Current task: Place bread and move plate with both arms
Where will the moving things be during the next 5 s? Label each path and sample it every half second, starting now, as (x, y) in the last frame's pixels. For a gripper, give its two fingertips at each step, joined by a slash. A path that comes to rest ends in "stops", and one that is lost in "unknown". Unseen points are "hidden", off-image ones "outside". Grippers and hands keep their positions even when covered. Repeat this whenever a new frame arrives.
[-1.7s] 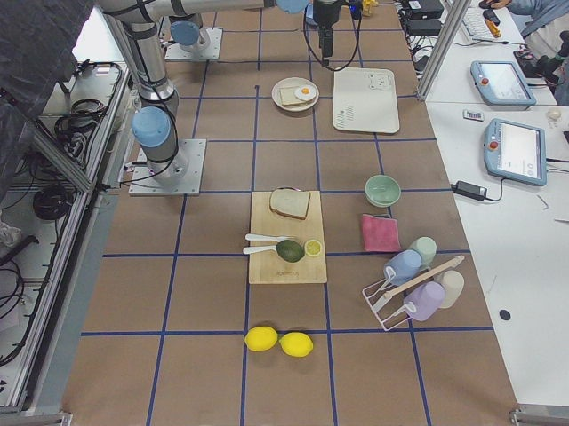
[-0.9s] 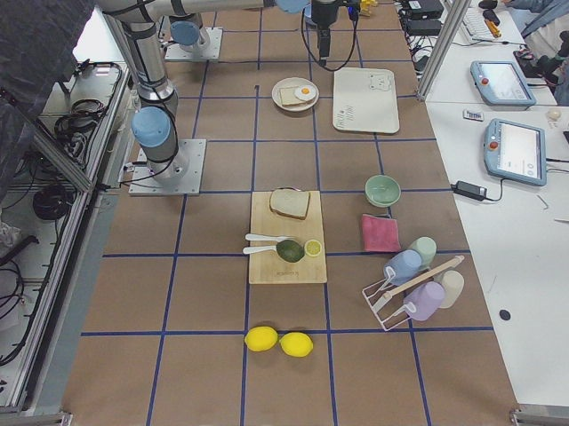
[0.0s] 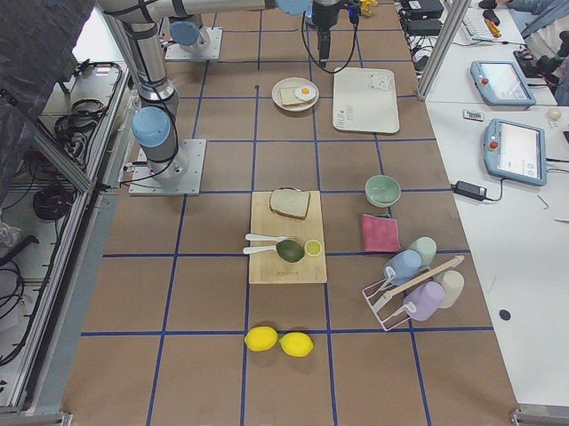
robot's right gripper: (321, 51)/(322, 67) (319, 57)/(319, 73) (317, 89)/(316, 104) (310, 134)/(309, 150) (305, 172)/(303, 189) (302, 184)/(300, 197) (297, 188)/(296, 200) (293, 190)/(292, 199) stops

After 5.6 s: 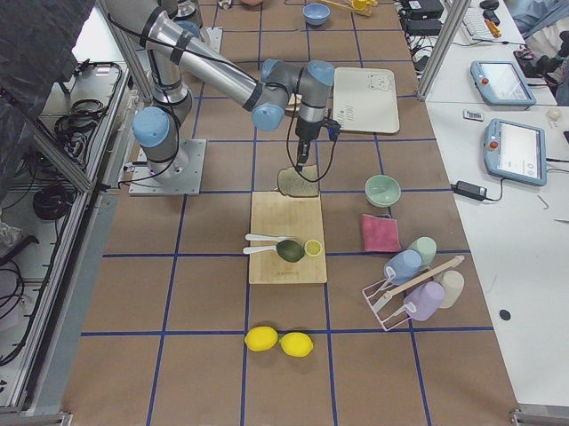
top bread slice: (299, 181) (298, 141) (297, 102) (297, 90) stops
robot's left gripper: outside outside outside outside outside outside outside (301, 8)/(304, 18) (301, 43)/(302, 53) (298, 64)/(299, 74) (296, 74)/(296, 82)
robot's right gripper: (299, 169)/(299, 170) (312, 116)/(312, 117) (297, 82)/(297, 83) (293, 80)/(293, 81) (293, 80)/(293, 81) (302, 69)/(304, 77) (316, 60)/(320, 76) (314, 41)/(319, 58) (321, 48)/(327, 64) (328, 48)/(335, 65) (329, 50)/(335, 67)

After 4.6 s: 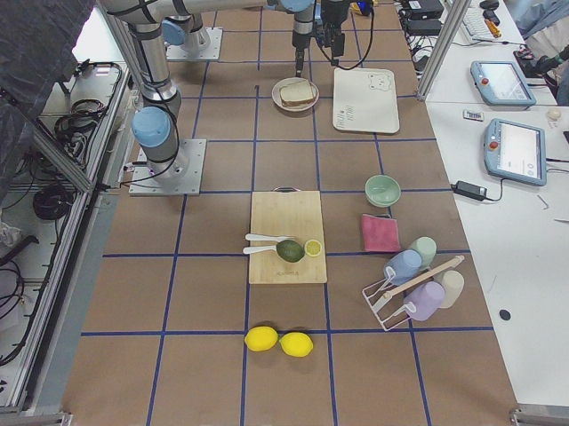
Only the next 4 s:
top bread slice: (297, 92) (300, 91) (304, 89) (313, 83) (332, 71) (347, 81) (362, 92) (367, 96) (367, 96)
round cream plate: (295, 94) (299, 92) (302, 91) (311, 84) (329, 71) (344, 82) (359, 94) (365, 98) (365, 98)
bread slice with fried egg: (296, 95) (299, 94) (303, 92) (312, 86) (330, 73) (345, 84) (360, 95) (365, 99) (365, 99)
robot's left gripper: (298, 67)/(298, 76) (296, 76)/(296, 83) (299, 78)/(299, 79) (310, 65)/(310, 65) (329, 56)/(329, 56) (354, 66)/(354, 67) (361, 79)/(361, 80) (360, 66)/(364, 71) (346, 23)/(352, 33)

